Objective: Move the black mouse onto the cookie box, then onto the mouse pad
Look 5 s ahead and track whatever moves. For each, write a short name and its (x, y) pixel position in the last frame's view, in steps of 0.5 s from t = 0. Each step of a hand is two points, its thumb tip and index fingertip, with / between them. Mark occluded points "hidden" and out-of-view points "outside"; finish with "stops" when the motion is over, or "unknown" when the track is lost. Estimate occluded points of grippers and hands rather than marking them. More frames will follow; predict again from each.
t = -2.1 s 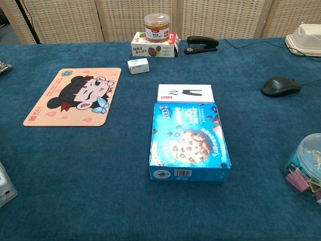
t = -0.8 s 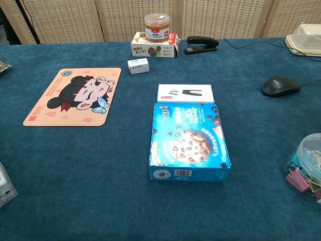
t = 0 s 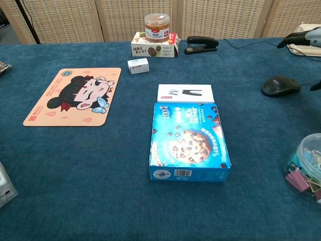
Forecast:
black computer mouse: (281, 86) (281, 86) (281, 86) (278, 86) (268, 81) (237, 74) (183, 82) (153, 107) (160, 130) (174, 121) (176, 126)
right robot hand: (311, 89)/(278, 47) (296, 98)/(267, 62) (292, 98)/(267, 72) (285, 93)/(271, 78) (275, 89)/(266, 74) (246, 82)/(230, 65) (197, 89)/(168, 73) (170, 111)/(135, 102) (178, 132)/(143, 127) (191, 121)/(157, 117) (196, 110)/(152, 108)

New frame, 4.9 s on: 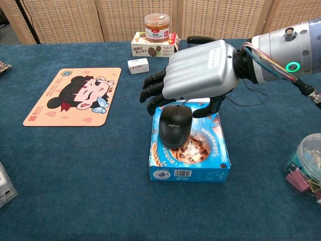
black computer mouse: (176, 126) (176, 127) (176, 127) (176, 127) (176, 127) (176, 127) (176, 127) (181, 128) (179, 123) (150, 97) (97, 74)
left robot hand: outside outside outside outside (72, 101)/(129, 53) (124, 110)/(186, 82) (149, 122)/(209, 100) (164, 127)/(216, 113) (163, 124)/(197, 118) (135, 99)/(167, 91) (85, 77)/(111, 69)
right robot hand: (194, 115)/(151, 113) (203, 90)/(154, 86) outside outside outside outside outside outside outside outside outside

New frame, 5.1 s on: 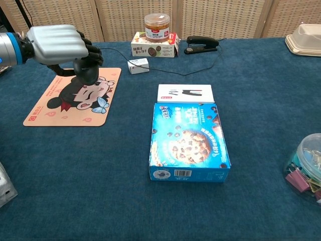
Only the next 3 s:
black computer mouse: (87, 70) (75, 87) (65, 93) (72, 92) (77, 91) stops
left robot hand: (75, 72)/(100, 64) (63, 88)/(90, 80) (52, 94)/(80, 86) (60, 94)/(86, 85) (65, 93)/(89, 85) (64, 93)/(97, 79) (59, 86)/(93, 64)

